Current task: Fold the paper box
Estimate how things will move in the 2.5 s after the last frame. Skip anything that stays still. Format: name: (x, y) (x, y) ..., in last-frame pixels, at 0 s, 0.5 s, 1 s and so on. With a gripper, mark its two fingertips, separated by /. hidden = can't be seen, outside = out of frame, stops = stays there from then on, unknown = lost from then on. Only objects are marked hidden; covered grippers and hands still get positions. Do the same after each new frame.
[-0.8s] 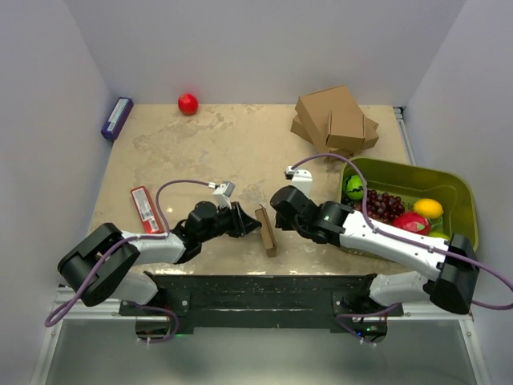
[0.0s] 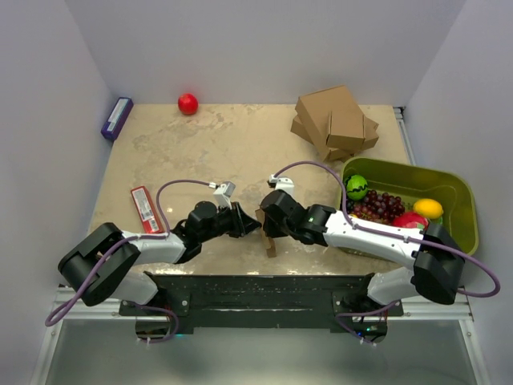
small brown paper box: (266, 233) (266, 233) (265, 232) (279, 234) (287, 235) (287, 235)
robot's left gripper: (258, 223)/(260, 224) (258, 223)/(261, 224) (254, 224)/(258, 225) (253, 224)/(259, 224) (245, 223)/(259, 224) (201, 183)/(223, 182)
robot's right gripper: (264, 227)/(268, 227) (264, 229)/(265, 228) (262, 230)/(263, 229) (262, 233)/(263, 233) (260, 238)/(272, 236) (279, 181)/(304, 182)

